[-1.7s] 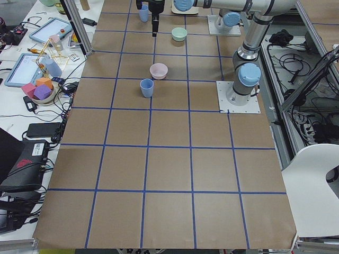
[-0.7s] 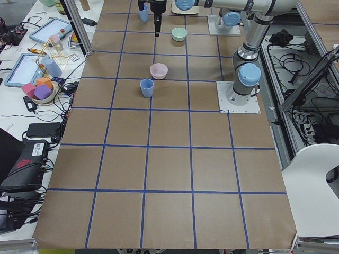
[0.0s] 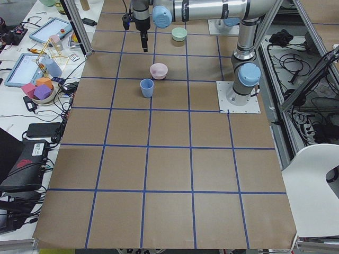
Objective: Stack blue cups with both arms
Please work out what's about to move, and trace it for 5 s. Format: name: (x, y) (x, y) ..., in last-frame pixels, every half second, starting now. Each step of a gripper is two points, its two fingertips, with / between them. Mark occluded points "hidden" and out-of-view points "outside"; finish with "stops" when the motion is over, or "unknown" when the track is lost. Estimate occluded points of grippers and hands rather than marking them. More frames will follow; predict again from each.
blue cup: (147, 88) (147, 88) (147, 88) (148, 87) (155, 74) (166, 57) (175, 43) (176, 45) (177, 47) stops
blue cup: hidden (144, 13) (144, 13) (144, 13) (144, 13) (144, 13) (144, 13) (144, 13) (144, 13) (143, 10) (143, 6)
robot's left gripper: (145, 56)/(145, 46) (143, 76)/(144, 67) (148, 84)/(149, 76) (150, 82)/(150, 80) (152, 71)/(152, 70) (164, 45)/(164, 44) (176, 35)/(176, 34) (178, 39)/(178, 39) (180, 41)/(180, 40) (178, 41)/(176, 36) (169, 37)/(166, 29)
robot's right gripper: outside outside outside outside (140, 1)/outside (140, 5)/outside (143, 8)/(141, 3) (145, 11)/(144, 6) (145, 10)/(144, 9) (143, 6)/(143, 5) (145, 2)/(145, 2)

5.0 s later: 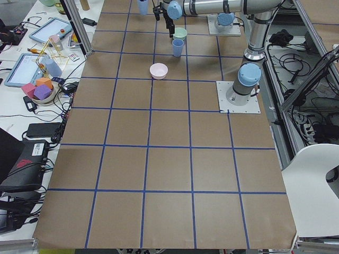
blue cup: (142, 6) (152, 12) (162, 17) (172, 23) (175, 29) (176, 34) (177, 35) (178, 39) (179, 42) stops
robot's left gripper: (170, 37)/(167, 29) (163, 38)/(162, 28) (165, 41)/(165, 31) (165, 38)/(165, 28) (162, 38)/(161, 28) stops
robot's right gripper: (144, 2)/(144, 2) (152, 3)/(152, 2) (165, 10)/(165, 10) (173, 18)/(173, 18) (174, 27)/(174, 27) (177, 30)/(177, 30) (178, 31)/(178, 30) (177, 32)/(177, 28) (169, 22)/(169, 15) (161, 3)/outside outside

